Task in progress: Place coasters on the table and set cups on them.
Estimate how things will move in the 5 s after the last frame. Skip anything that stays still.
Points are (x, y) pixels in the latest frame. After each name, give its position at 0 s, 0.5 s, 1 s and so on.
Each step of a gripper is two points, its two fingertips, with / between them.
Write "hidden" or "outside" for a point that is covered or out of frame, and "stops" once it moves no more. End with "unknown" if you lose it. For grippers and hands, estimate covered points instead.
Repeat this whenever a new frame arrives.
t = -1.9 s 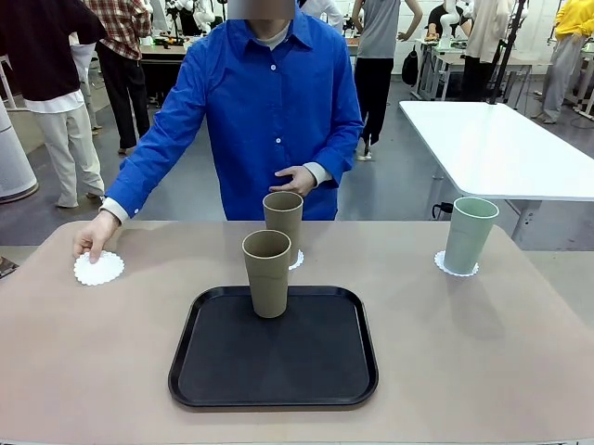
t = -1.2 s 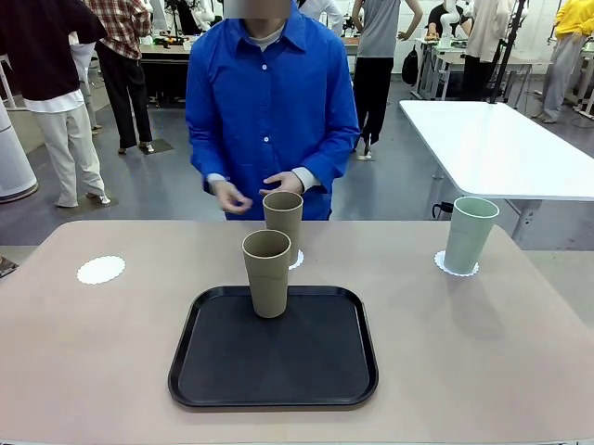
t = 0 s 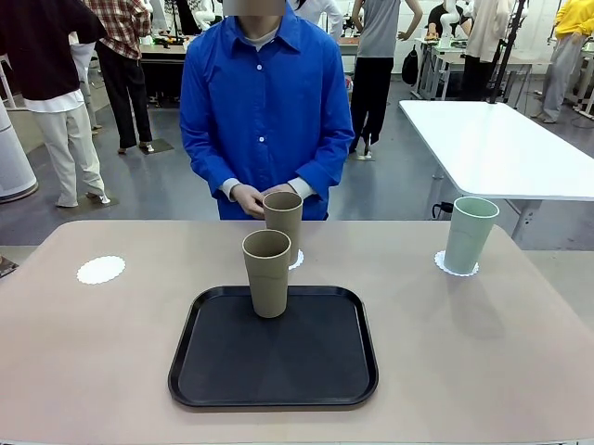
robot's left gripper: outside outside outside (94, 229)/(97, 211) (151, 274)/(157, 249) (151, 274)/(157, 249) (178, 248)/(189, 223) (177, 265)/(201, 235) (180, 269)/(197, 239) (181, 272)/(201, 242) (185, 285)/(204, 253)

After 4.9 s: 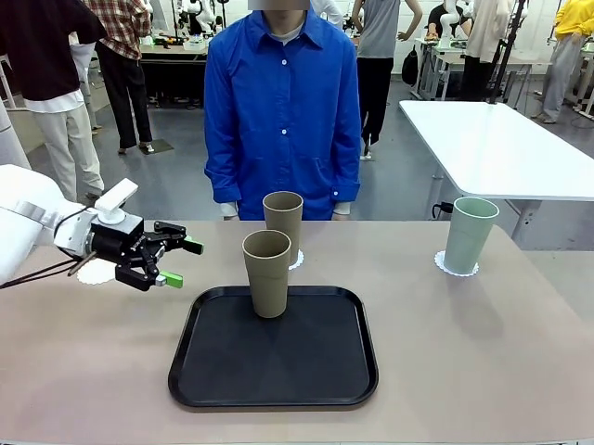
tall brown cup: (267, 273) (267, 273) (267, 273) (267, 273) (268, 273) (271, 274) (273, 276) (265, 253) (254, 204) (250, 185) (186, 158)
robot's left gripper: (182, 281)/(202, 250) (214, 282)/(229, 254) (238, 287)/(251, 261) (245, 293)/(258, 267) (258, 300)/(272, 274) (269, 305)/(283, 279) (276, 307)/(289, 283) (270, 300)/(285, 276) (252, 233)/(273, 210) (251, 226)/(272, 203) (214, 186)/(227, 166)

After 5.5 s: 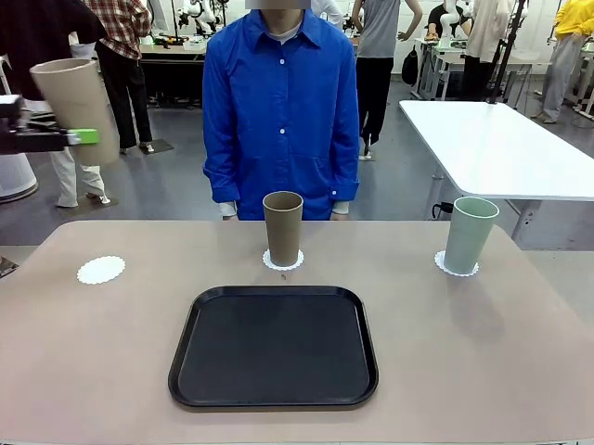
tall brown cup: (80, 109) (61, 128) (43, 146) (43, 153) (59, 178) (76, 208) (82, 223) (84, 233) (87, 237) stops
robot's left gripper: (98, 135)/(99, 122) (50, 154)/(51, 144) (56, 171)/(58, 160) (56, 171)/(59, 160) (78, 204)/(82, 188) (91, 232)/(95, 214) (96, 254)/(102, 236) (95, 256)/(101, 239) stops

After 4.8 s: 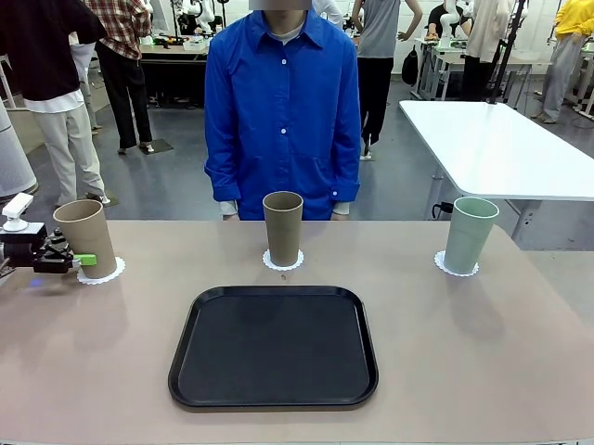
robot's left gripper: (95, 259)/(104, 239) (94, 263)/(105, 242) (91, 264)/(102, 243) (71, 267)/(84, 245) (28, 244)/(31, 224) (4, 224)/outside outside outside outside outside outside

